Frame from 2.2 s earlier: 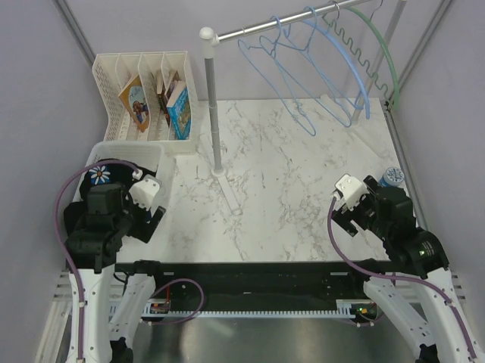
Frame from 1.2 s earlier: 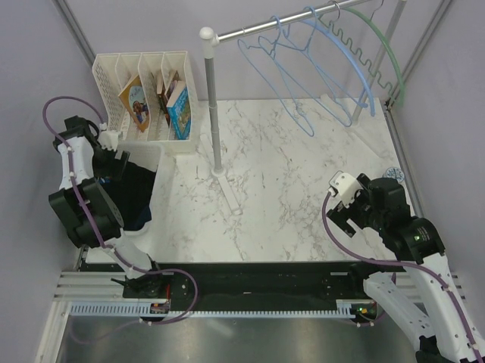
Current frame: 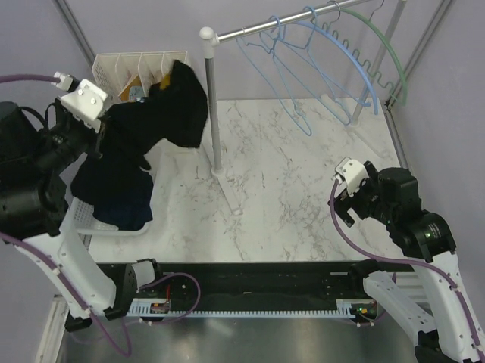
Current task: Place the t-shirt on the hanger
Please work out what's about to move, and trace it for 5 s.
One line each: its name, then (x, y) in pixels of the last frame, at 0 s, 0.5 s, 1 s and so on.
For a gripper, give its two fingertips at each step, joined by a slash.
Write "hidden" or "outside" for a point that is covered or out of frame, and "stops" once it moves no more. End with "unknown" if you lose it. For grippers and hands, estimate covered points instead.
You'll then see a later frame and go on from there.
black t-shirt with daisy print: (140, 135) (179, 198) (221, 209) (263, 220) (282, 225) (281, 225) (280, 223) (282, 209) (284, 219) stops
robot's left gripper: (114, 113)/(114, 113) (168, 110)/(168, 110) (270, 164)/(270, 164) (240, 196)/(244, 221) (194, 195)/(210, 216) (170, 184)/(194, 194) (173, 179)/(197, 186) (183, 179)/(203, 188) (224, 208)/(233, 225) (259, 193)/(268, 208) (262, 206)/(262, 206)
robot's right gripper: (335, 205)/(357, 183) (325, 203)/(346, 181) (323, 205)/(343, 181) (326, 211)/(342, 184) (280, 249)/(266, 222) (257, 262)/(242, 248) (253, 253)/(253, 253) (267, 158)/(267, 158) (316, 222)/(316, 222) (329, 227)/(329, 227) (327, 220)/(327, 220)

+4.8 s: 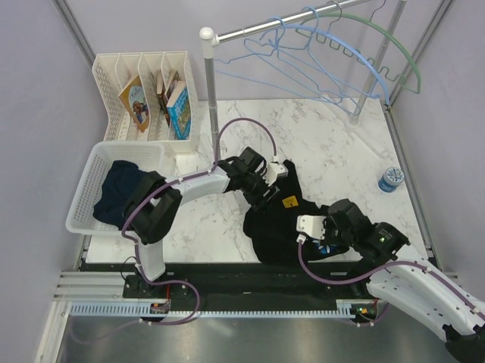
black t-shirt with daisy print: (288, 221) (284, 217) (278, 212) (278, 212) (279, 212) (281, 211) stops
robot's left gripper: (262, 201)/(269, 212) (257, 177)/(257, 177) (223, 230)/(223, 230) (223, 230)/(223, 230) (222, 230)/(222, 230) (228, 201)/(228, 201) (236, 219)/(238, 233) (248, 211)/(247, 233) (247, 225)/(247, 225) stops
robot's right gripper: (329, 227)/(329, 227) (327, 185)/(327, 185) (330, 232)/(331, 205) (291, 205)/(290, 189) (283, 197)/(282, 193) (303, 165)/(303, 165) (323, 207)/(323, 207) (323, 206)/(323, 206) (319, 210)/(321, 198) (307, 157)/(323, 132) (287, 84)/(307, 67)

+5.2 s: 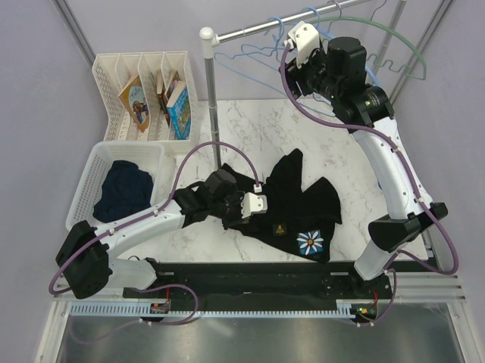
black t-shirt with daisy print: (283, 210) (283, 210) (283, 210) (282, 210) (281, 210) (281, 210) (281, 210) (281, 210) (281, 210) (277, 210) (273, 210)
light blue wire hanger: (277, 72) (278, 71) (288, 65) (308, 119) (326, 195) (321, 218) (313, 208) (305, 206) (295, 207) (282, 205) (271, 207)
robot's left gripper: (248, 221)/(248, 221) (247, 219)/(247, 219) (247, 218)/(247, 218) (246, 215)/(246, 215) (241, 210)/(241, 210) (242, 211)/(242, 211) (242, 212)/(242, 212) (243, 211)/(243, 211) (244, 211)/(244, 211) (246, 203)/(246, 203) (246, 200)/(246, 200)
robot's right gripper: (285, 78)/(303, 62) (281, 75)/(289, 67) (292, 60)/(292, 60) (318, 128)/(318, 128) (347, 195)/(347, 195) (328, 214)/(328, 214) (323, 203)/(323, 203) (315, 203)/(315, 203) (299, 205)/(299, 205) (280, 202)/(280, 202) (268, 206)/(268, 206)

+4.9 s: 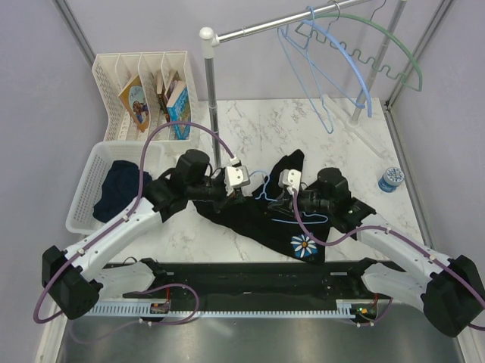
black t-shirt with daisy print: (273, 210) (271, 210) (271, 210) (271, 210) (269, 210) (267, 211) (265, 212) (262, 211) (259, 209) stops
light blue wire hanger: (271, 207) (267, 209) (267, 209) (267, 208) (265, 207) (262, 208) (261, 208) (257, 203) (247, 192) (245, 190) (244, 189)
robot's left gripper: (246, 200)/(246, 200) (252, 203)/(252, 204) (248, 201)/(249, 205) (242, 199)/(244, 205) (238, 199)/(240, 209) (223, 186)/(227, 201) (235, 198)/(236, 207) (243, 201)/(243, 201) (233, 193)/(233, 193) stops
robot's right gripper: (268, 206)/(268, 206) (262, 208)/(262, 208) (263, 208)/(263, 208) (263, 208)/(263, 208) (262, 207)/(262, 207) (259, 206)/(259, 206) (258, 208)/(258, 208) (254, 206)/(256, 196) (291, 187)/(300, 176) (275, 209)/(287, 199) (273, 203)/(287, 194)

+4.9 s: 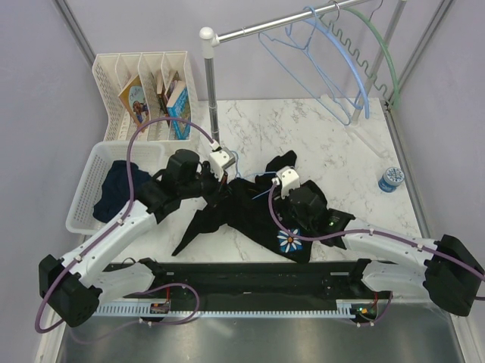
black t-shirt with daisy print: (258, 209) (258, 209) (258, 211) (256, 210) (254, 210) (255, 209) (259, 209) (263, 209) (265, 209) (267, 207) (269, 206)
light blue wire hanger: (244, 189) (242, 188) (242, 199) (244, 200) (255, 198) (252, 194) (254, 195) (258, 197) (261, 196) (269, 190) (276, 185)
robot's left gripper: (233, 191)/(233, 191) (231, 190)/(231, 190) (225, 203)/(225, 203) (221, 199)/(221, 199) (238, 196)/(238, 196) (237, 191)/(237, 191) (238, 193)/(238, 193) (240, 193)/(240, 193) (241, 194)/(241, 194) (223, 184)/(226, 193) (203, 195)/(207, 210)
robot's right gripper: (273, 203)/(286, 194) (291, 192)/(291, 192) (297, 184)/(297, 184) (298, 183)/(298, 183) (277, 188)/(277, 188) (285, 204)/(288, 192) (285, 184)/(291, 159) (271, 191)/(270, 177) (264, 187)/(264, 187) (278, 177)/(278, 177) (281, 178)/(281, 178)

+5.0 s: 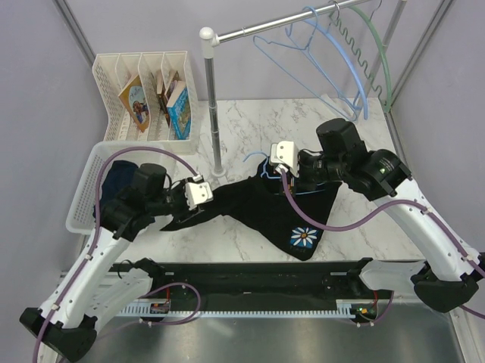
black t-shirt with daisy print: (269, 206) (271, 203) (269, 201) (281, 198) (296, 206) (303, 215) (304, 218) (303, 222) (323, 206) (337, 201) (367, 172)
light blue wire hanger: (276, 185) (282, 179) (288, 177) (297, 175) (307, 187) (311, 197) (310, 200) (309, 207) (353, 181) (370, 171) (396, 132)
robot's left gripper: (200, 196)/(204, 209) (175, 198)/(175, 198) (162, 194)/(162, 194) (163, 168)/(176, 190) (228, 157)/(235, 190) (290, 166)/(293, 191) (293, 185)/(293, 185) (291, 194)/(291, 194) (286, 166)/(290, 200) (268, 176)/(274, 212) (261, 184)/(266, 220)
robot's right gripper: (281, 178)/(281, 178) (290, 172)/(290, 172) (296, 170)/(296, 170) (303, 153)/(303, 153) (320, 182)/(320, 182) (324, 193)/(324, 193) (318, 205)/(328, 189) (318, 213)/(318, 213) (362, 189)/(362, 189) (381, 173)/(381, 173) (408, 127)/(408, 127)

